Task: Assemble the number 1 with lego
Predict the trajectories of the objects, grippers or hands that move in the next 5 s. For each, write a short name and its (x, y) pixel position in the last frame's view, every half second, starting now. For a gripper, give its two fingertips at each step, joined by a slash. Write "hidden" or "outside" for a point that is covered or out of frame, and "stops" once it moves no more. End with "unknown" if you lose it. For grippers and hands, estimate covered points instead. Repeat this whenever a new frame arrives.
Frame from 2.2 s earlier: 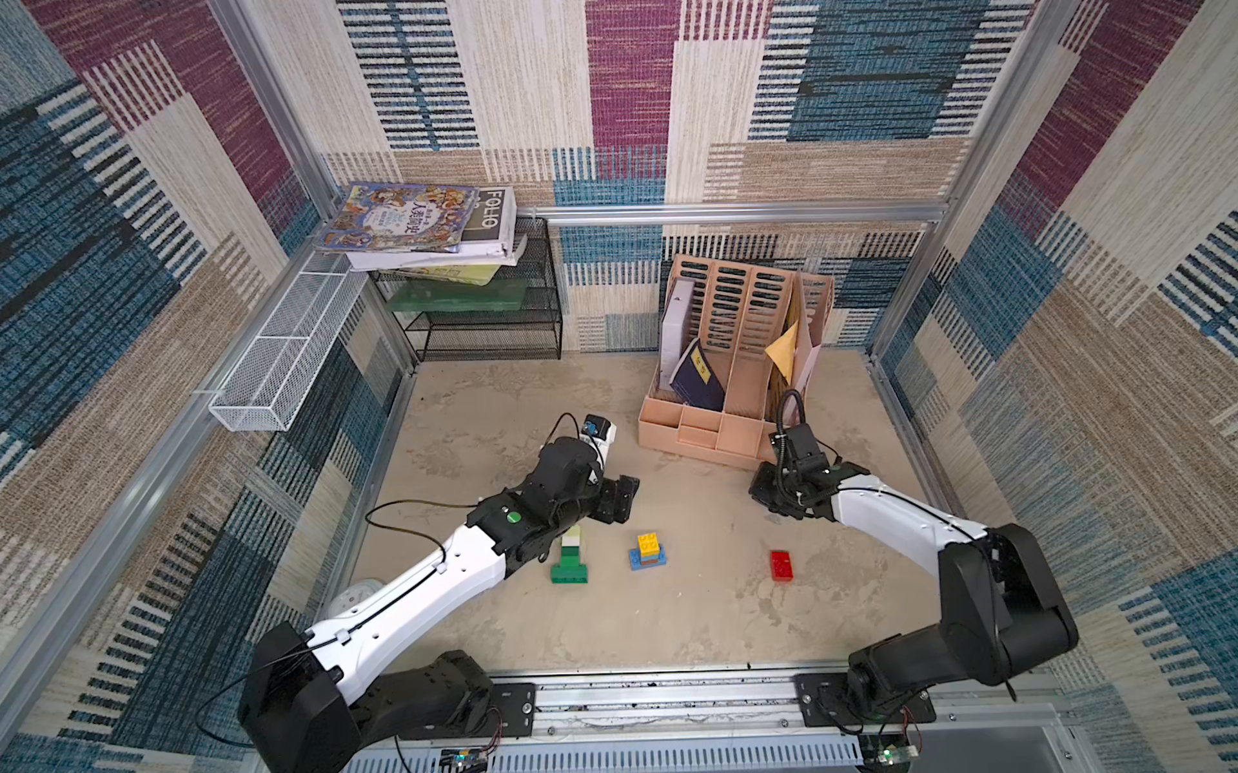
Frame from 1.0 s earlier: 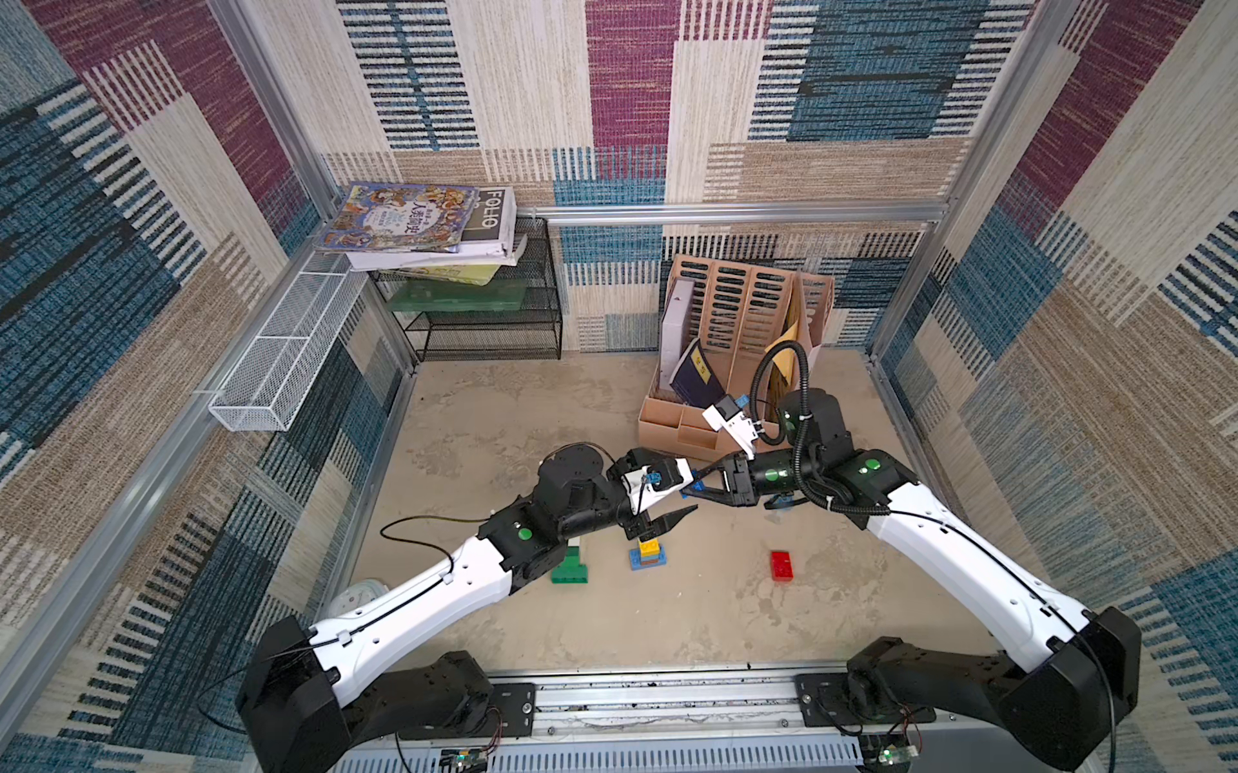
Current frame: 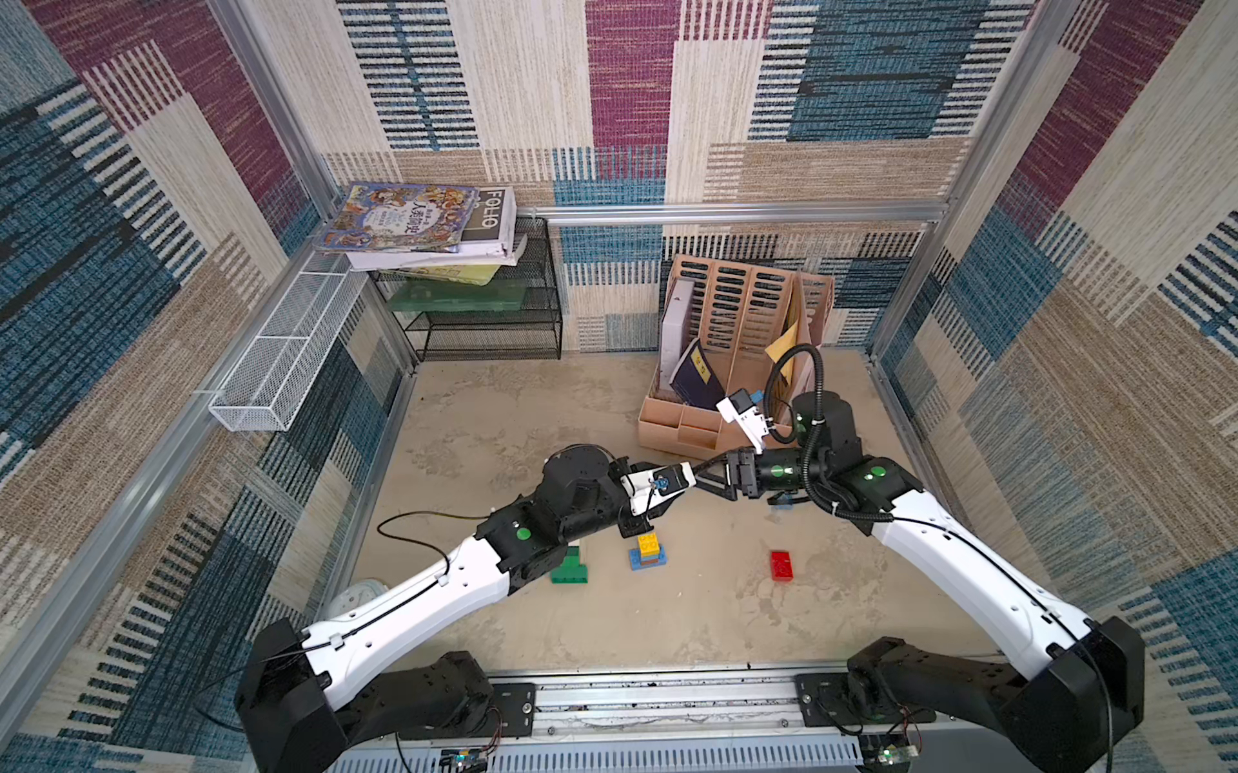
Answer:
robot's left gripper: (674, 471)/(681, 490) (646, 532)/(649, 549) (648, 531)/(651, 548) (651, 530)/(655, 546) (647, 533)/(651, 550) (649, 535)/(653, 551) (641, 519)/(652, 557) (599, 510)/(631, 529) (583, 520)/(618, 522) stops
robot's right gripper: (685, 475)/(699, 470) (757, 478)/(779, 483) (757, 480)/(778, 485) (755, 482)/(776, 486) (754, 484)/(774, 489) (754, 486)/(773, 490) (750, 487)/(771, 492) (685, 518)/(708, 513) (651, 529)/(670, 521) (649, 536)/(665, 529) (640, 542)/(652, 536)

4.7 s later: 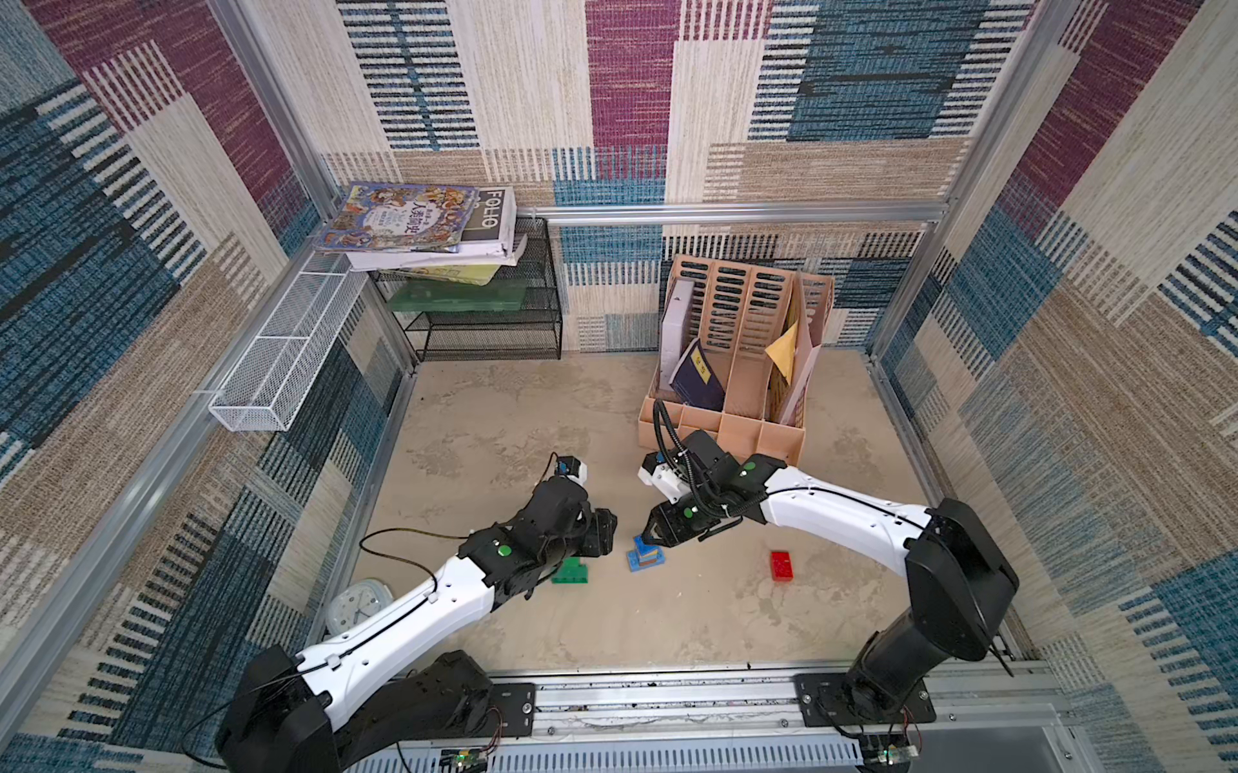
dark blue lego brick: (642, 543) (638, 545) (651, 540) (660, 537) stops
robot's left gripper: (581, 520)/(615, 520) (581, 521)/(614, 522) (590, 523)/(622, 525) (615, 527)/(642, 533) (633, 534)/(650, 540) (648, 536)/(657, 539) (651, 537)/(657, 539) (653, 531)/(659, 533) (655, 527)/(662, 530) (646, 522)/(658, 527) (644, 527)/(660, 532)
robot's right gripper: (646, 539)/(659, 533) (641, 540)/(652, 535) (654, 534)/(666, 529) (662, 532)/(674, 528) stops

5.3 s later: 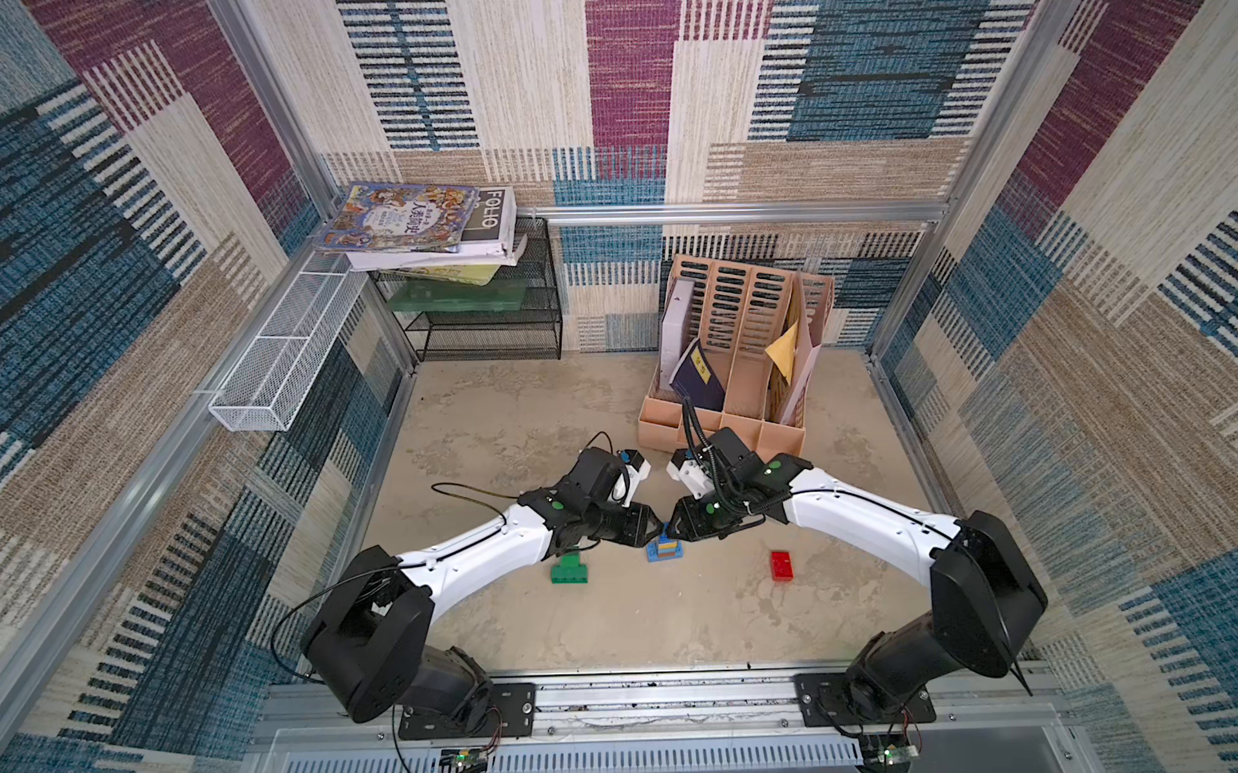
robot's left gripper: (647, 525)/(662, 529) (650, 525)/(661, 528) (654, 530)/(661, 532) (647, 514)/(663, 517) (608, 488)/(627, 490) (573, 494)/(595, 492) (573, 476)/(599, 474) (572, 472)/(601, 469) (568, 472)/(597, 469) (565, 465)/(595, 464) (630, 407)/(655, 440)
robot's right gripper: (669, 534)/(681, 531) (667, 533)/(677, 531) (667, 537)/(677, 536) (679, 507)/(699, 504) (688, 530)/(696, 494) (688, 508)/(695, 475) (779, 501)/(815, 506) (774, 500)/(803, 508) (775, 498)/(797, 504) (785, 495)/(800, 500) (763, 429)/(774, 425)

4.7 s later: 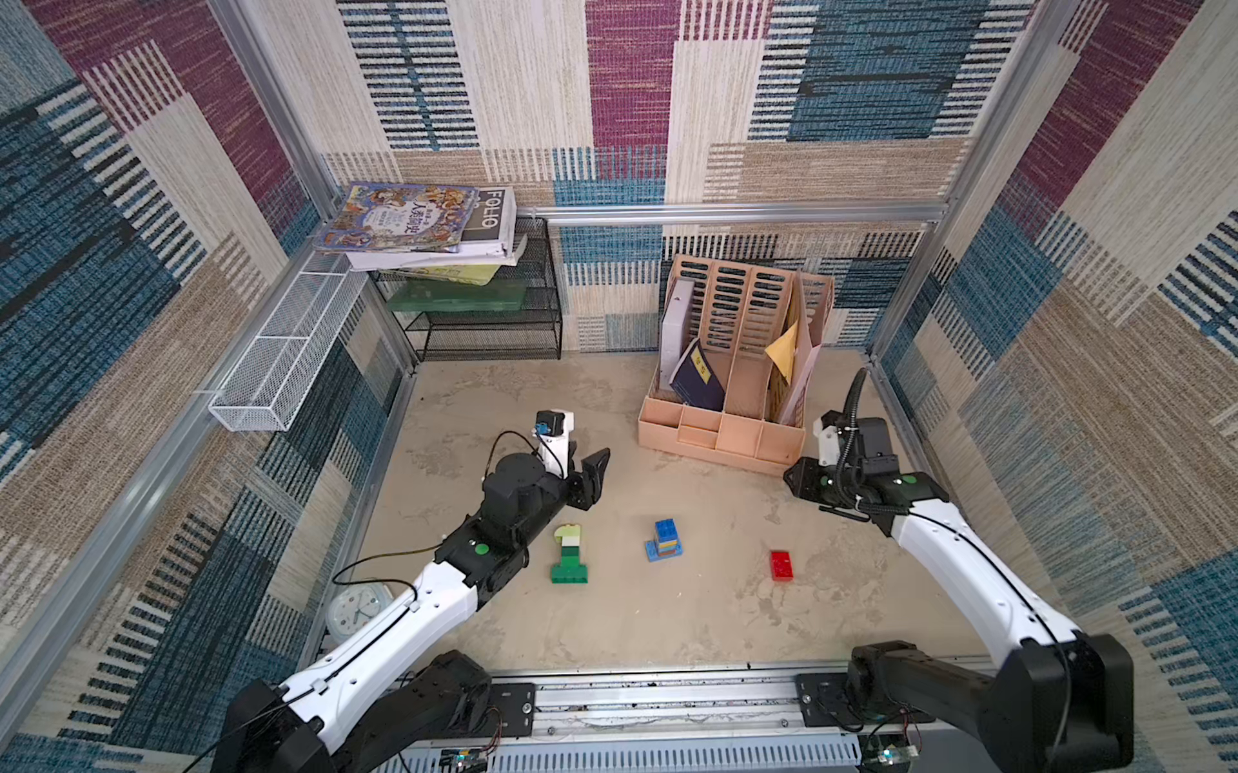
light blue lego brick: hidden (752, 410) (716, 414) (704, 423) (698, 419) (679, 446) hidden hidden hidden hidden hidden
robot's left gripper: (578, 444)/(608, 452) (662, 407)/(679, 455) (703, 407)/(714, 460) (706, 407)/(715, 440) (700, 408)/(708, 431) (670, 445)/(680, 462) (659, 491)/(668, 506) (659, 516)/(666, 532) stops
robot's right gripper: (786, 476)/(801, 479) (748, 416)/(754, 409) (712, 422)/(710, 414) (700, 429)/(697, 422) (705, 422)/(702, 411) (787, 405)/(812, 411) (797, 427)/(824, 433) stops

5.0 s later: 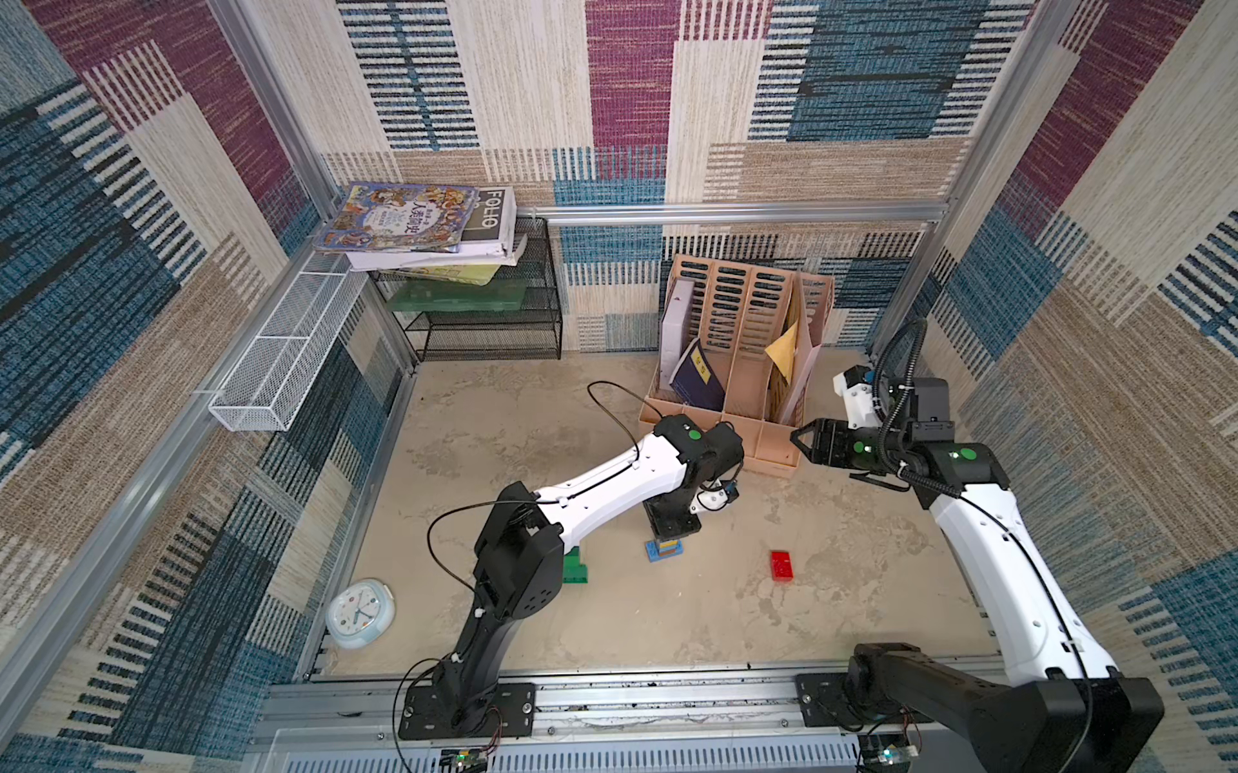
robot's left gripper: (659, 523)/(665, 539) (659, 517)/(669, 541) (661, 501)/(675, 531) (630, 476)/(658, 495) (614, 525)/(641, 523) (639, 528)/(657, 523) (642, 529)/(657, 525) (647, 528)/(659, 524) stops
robot's right gripper: (792, 435)/(820, 439) (792, 436)/(819, 439) (791, 437)/(819, 439) (730, 465)/(755, 458) (679, 513)/(703, 502) (668, 522)/(689, 515) (667, 522)/(684, 516) (668, 523)/(680, 519) (669, 521)/(679, 518) (667, 524)/(675, 522) (668, 516)/(685, 511)

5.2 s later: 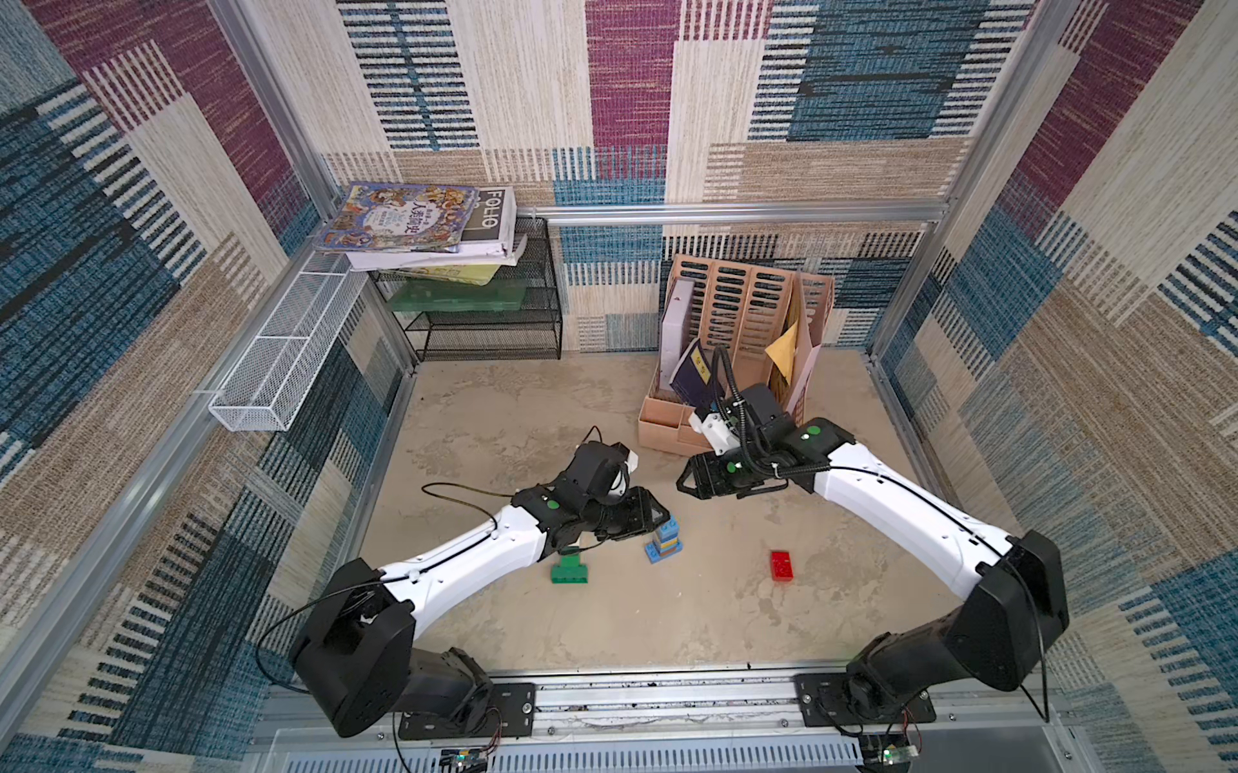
red lego brick: (781, 564) (781, 564) (781, 564) hidden (702, 458) (691, 470) (671, 489) (659, 499) stops
robot's left gripper: (653, 521)/(669, 516) (649, 486)/(668, 487) (634, 461)/(655, 464) (627, 451)/(648, 455) (627, 426)/(653, 444) (645, 435)/(663, 471) (656, 482)/(666, 514) (657, 489)/(664, 518) (656, 498)/(662, 521) (654, 495)/(661, 529) (659, 499)/(663, 518)
robot's right gripper: (678, 487)/(702, 482) (771, 538)/(814, 542) (763, 571)/(798, 573) (770, 571)/(788, 571) (718, 487)/(730, 488) (687, 489)/(692, 481) (664, 513)/(662, 495) (656, 522)/(651, 504) (654, 523)/(649, 505) stops

